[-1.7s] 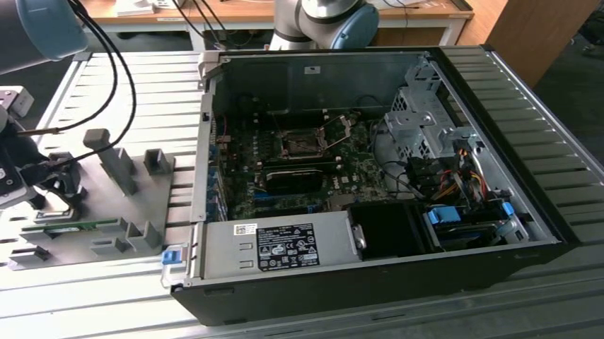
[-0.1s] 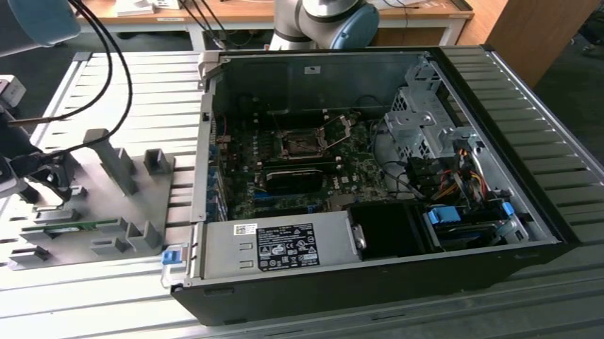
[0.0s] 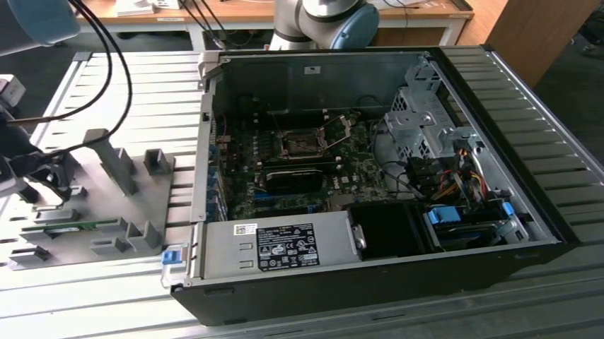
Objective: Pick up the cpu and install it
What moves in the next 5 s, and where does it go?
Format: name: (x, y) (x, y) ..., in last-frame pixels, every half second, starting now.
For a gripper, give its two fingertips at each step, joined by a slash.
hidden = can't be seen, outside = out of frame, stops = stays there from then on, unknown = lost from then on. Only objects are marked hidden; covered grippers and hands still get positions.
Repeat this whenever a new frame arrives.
square silver CPU chip: (49, 207) (47, 206) (47, 206) (46, 205) (43, 203) (42, 202) (40, 201) (39, 200) stops
gripper: (76, 206)/(48, 208) (75, 205)/(47, 207) (75, 204)/(47, 207) (74, 204)/(46, 206) (73, 203)/(45, 205) (72, 202)/(43, 204) (71, 201)/(42, 203) (70, 200)/(41, 202) stops

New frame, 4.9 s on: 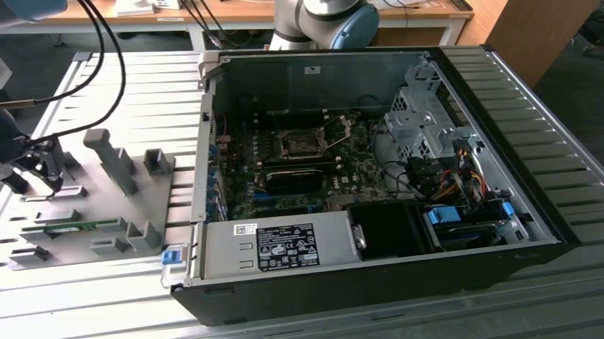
square silver CPU chip: (36, 198) (35, 197) (34, 196) (33, 195) (32, 195) (30, 194) (29, 193) (28, 192) stops
gripper: (67, 197)/(38, 200) (67, 197)/(37, 199) (66, 196)/(36, 198) (65, 195)/(35, 197) (64, 194)/(34, 196) (63, 193)/(33, 195) (62, 192)/(32, 195) (61, 191)/(31, 194) stops

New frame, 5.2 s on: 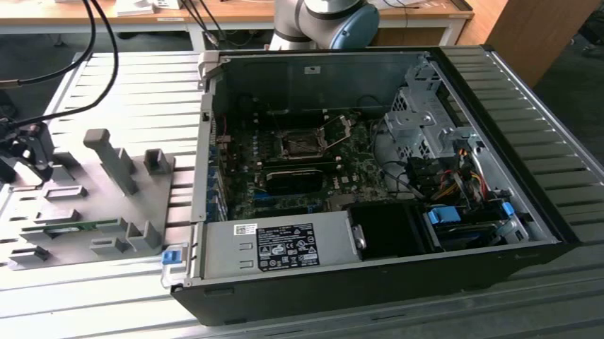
square silver CPU chip: (25, 188) (23, 187) (21, 185) (19, 184) (17, 182) (16, 181) (14, 179) (12, 178) (11, 177) stops
gripper: (57, 188)/(27, 190) (56, 187)/(25, 189) (55, 186)/(24, 188) (53, 184)/(22, 187) (52, 183)/(20, 185) (50, 182)/(19, 184) (49, 180)/(17, 183) (48, 179)/(16, 181) (46, 178)/(14, 180) stops

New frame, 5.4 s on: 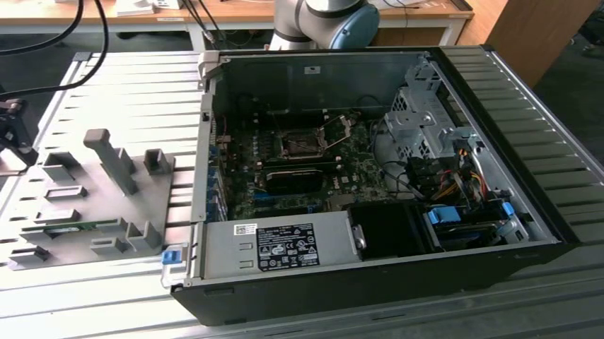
gripper: (43, 175)/(10, 177) (41, 173)/(8, 175) (39, 171)/(5, 173) (36, 168)/(2, 170) (33, 166)/outside (31, 164)/outside (29, 161)/outside (26, 159)/outside (24, 157)/outside (21, 154)/outside (18, 152)/outside

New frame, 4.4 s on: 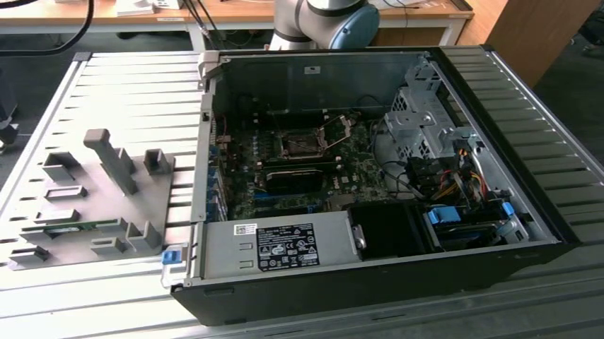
gripper: (21, 155)/outside (19, 153)/outside (17, 151)/outside (14, 148)/outside (11, 146)/outside (8, 142)/outside (4, 139)/outside outside outside outside outside

